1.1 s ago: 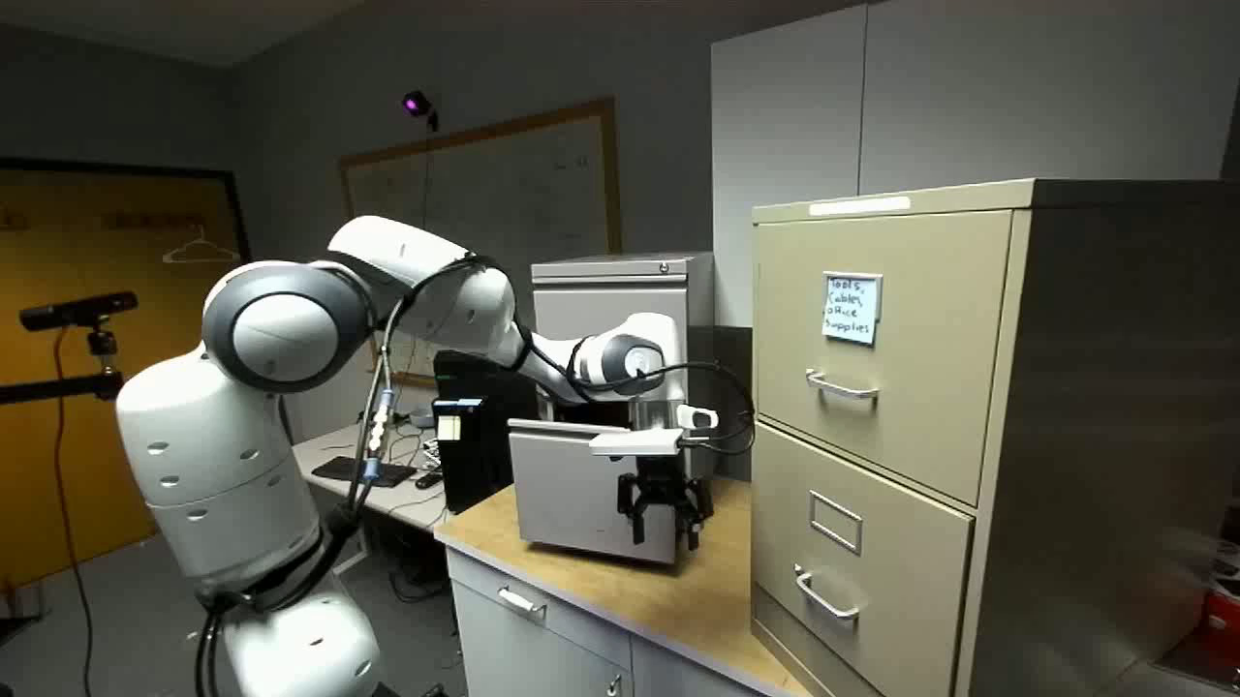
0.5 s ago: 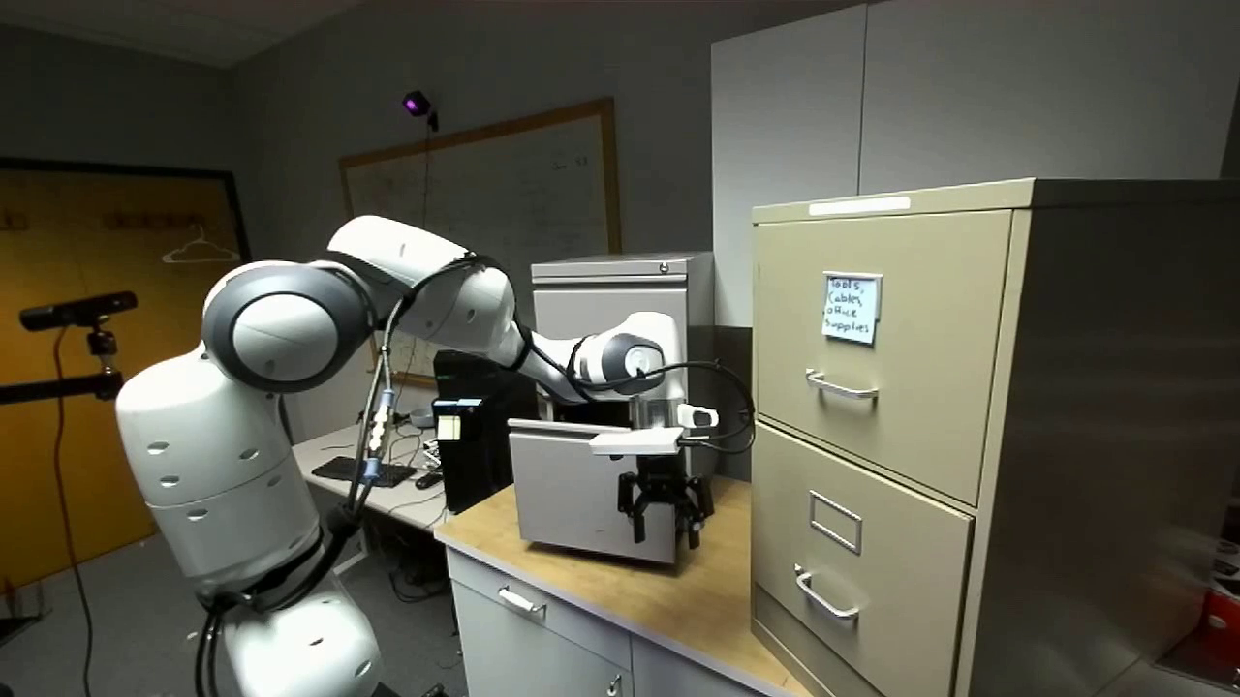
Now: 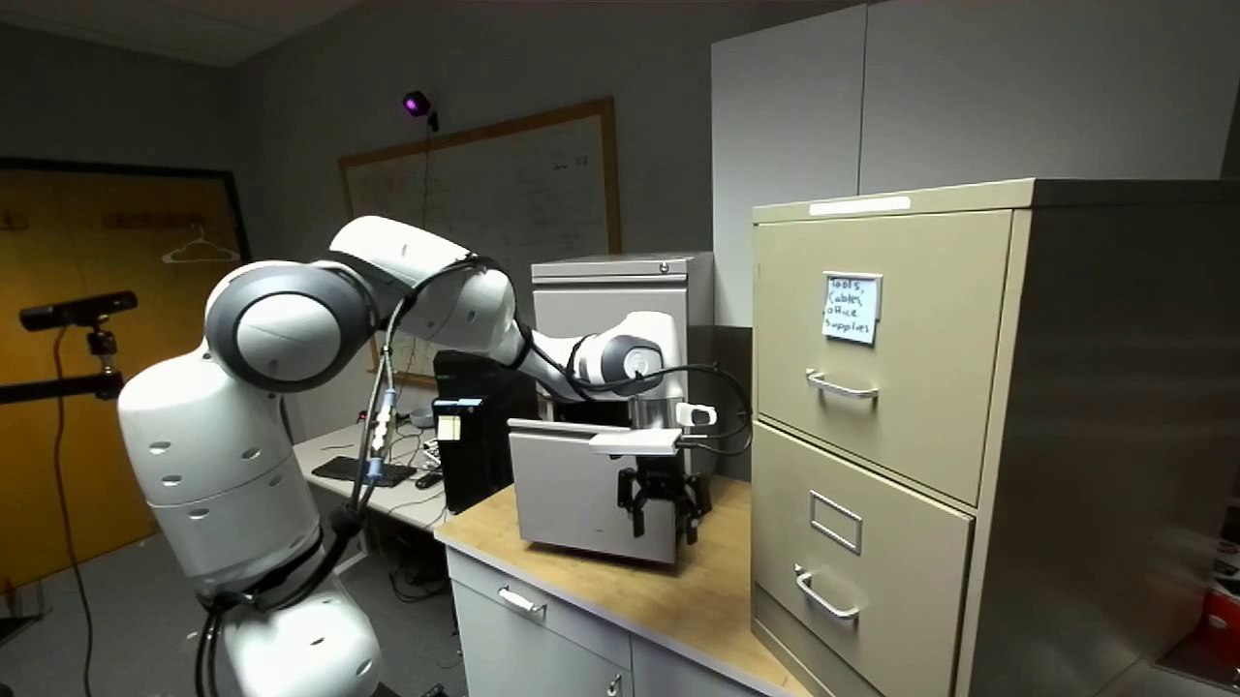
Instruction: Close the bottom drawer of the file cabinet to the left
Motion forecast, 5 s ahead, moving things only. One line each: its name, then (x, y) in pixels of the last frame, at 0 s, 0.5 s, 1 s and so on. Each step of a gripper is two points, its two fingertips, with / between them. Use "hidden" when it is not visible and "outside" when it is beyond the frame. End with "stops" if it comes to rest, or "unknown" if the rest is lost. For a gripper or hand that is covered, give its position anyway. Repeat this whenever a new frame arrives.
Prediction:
gray file cabinet drawer: (599, 488) (599, 488) (599, 488) (599, 487) (602, 484) (608, 477) (613, 469) stops
gripper: (693, 544)/(644, 538) (672, 517)/(637, 506) (644, 488)/(637, 483) (633, 449)/(633, 448) (630, 440)/(630, 440) (629, 433)/(629, 433) (630, 422)/(630, 422) (627, 392)/(627, 392) (629, 388)/(628, 388) (681, 419)/(680, 418) (673, 458)/(673, 457)

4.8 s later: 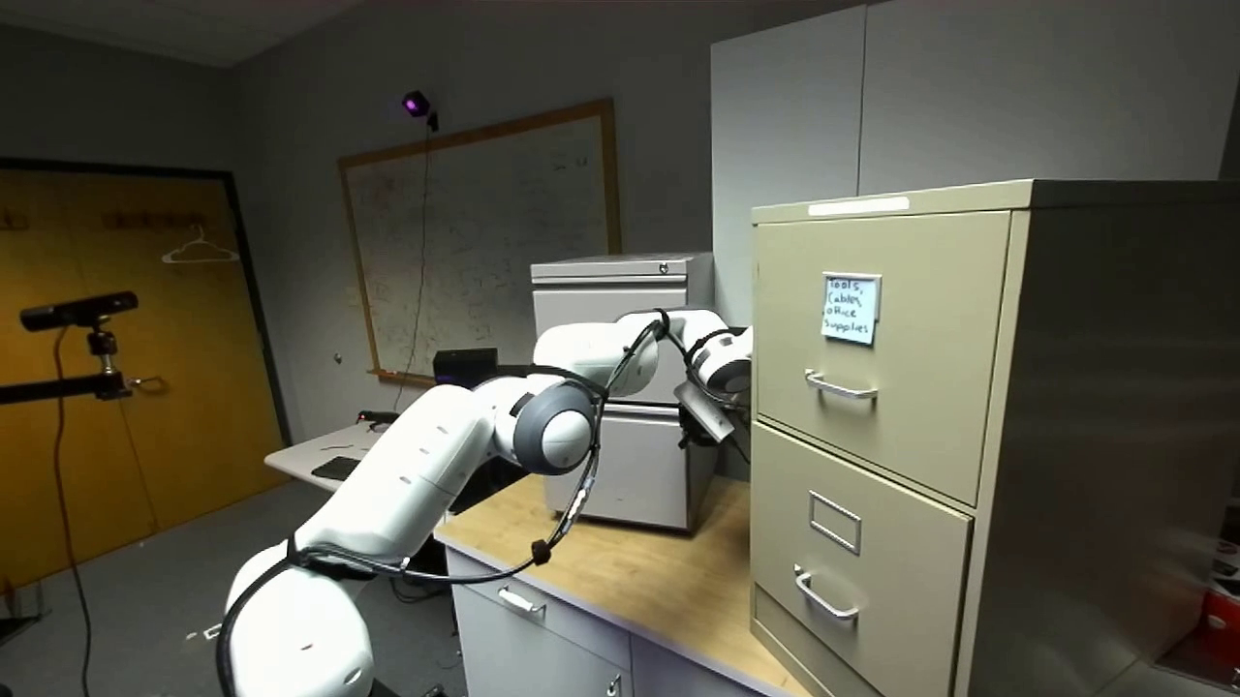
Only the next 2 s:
gripper: (684, 447)/(684, 447) (655, 454)/(655, 454) (644, 429)/(644, 429) (635, 418)/(635, 418) (631, 414)/(631, 414)

